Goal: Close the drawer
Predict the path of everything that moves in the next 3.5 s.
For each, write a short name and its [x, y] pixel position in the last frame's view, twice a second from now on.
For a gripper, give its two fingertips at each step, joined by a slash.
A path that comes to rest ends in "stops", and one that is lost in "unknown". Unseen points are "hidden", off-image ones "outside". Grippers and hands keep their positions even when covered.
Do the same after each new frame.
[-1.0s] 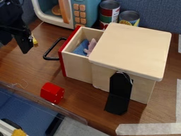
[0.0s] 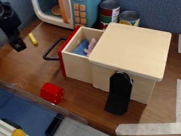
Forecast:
wooden drawer with red front: [87, 55] [87, 55] [87, 55] [88, 55] [92, 56] [101, 59] [109, 61] [116, 63]
black robot gripper: [20, 51]/[17, 38] [29, 46]/[36, 33] [43, 46]/[54, 35] [45, 55]/[56, 43] [47, 62]/[57, 51] [55, 62]/[65, 51] [59, 58]/[69, 47] [64, 54]/[73, 43]

